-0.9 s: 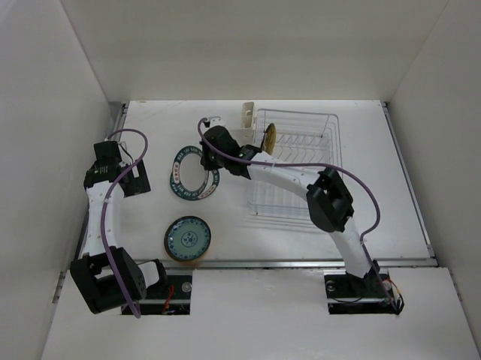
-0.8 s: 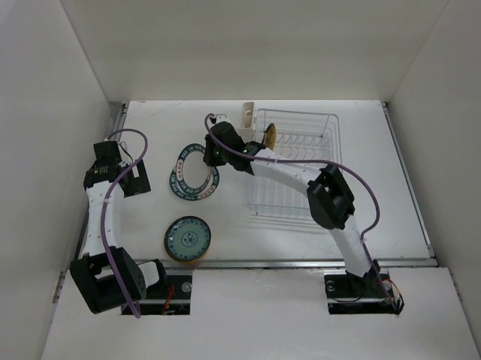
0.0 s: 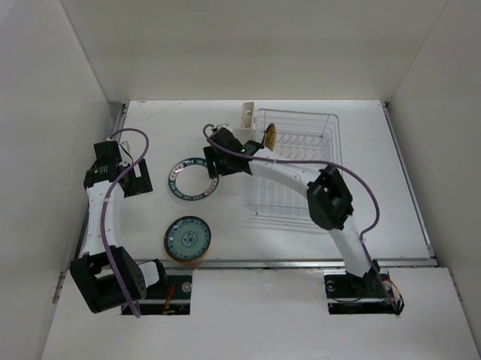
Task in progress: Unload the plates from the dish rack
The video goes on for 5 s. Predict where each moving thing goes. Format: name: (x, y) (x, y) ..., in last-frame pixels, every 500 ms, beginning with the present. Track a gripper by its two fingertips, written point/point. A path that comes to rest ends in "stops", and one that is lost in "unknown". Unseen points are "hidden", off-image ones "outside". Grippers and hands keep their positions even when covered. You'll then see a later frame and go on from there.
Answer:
yellow patterned plate: (269, 139) (267, 145) (267, 147) hidden (201, 193) (189, 222) (186, 237) stops
robot's left gripper: (119, 197)/(147, 190) (119, 196)/(148, 190) (120, 196)/(148, 190) (120, 196)/(148, 190) (120, 196)/(148, 190) (120, 196)/(148, 190) (121, 197)/(149, 190) (149, 185)/(173, 185) (149, 187)/(173, 195) (151, 189)/(175, 193) (138, 185)/(166, 187)
robot's right gripper: (213, 172)/(230, 168) (262, 119)/(282, 123) (276, 138)/(278, 138) (290, 126)/(290, 126) (221, 169)/(221, 169) (194, 213)/(194, 213) (189, 231)/(206, 214) (240, 179)/(267, 173) (382, 179)/(386, 185) (362, 191)/(372, 197) (371, 192)/(378, 199)

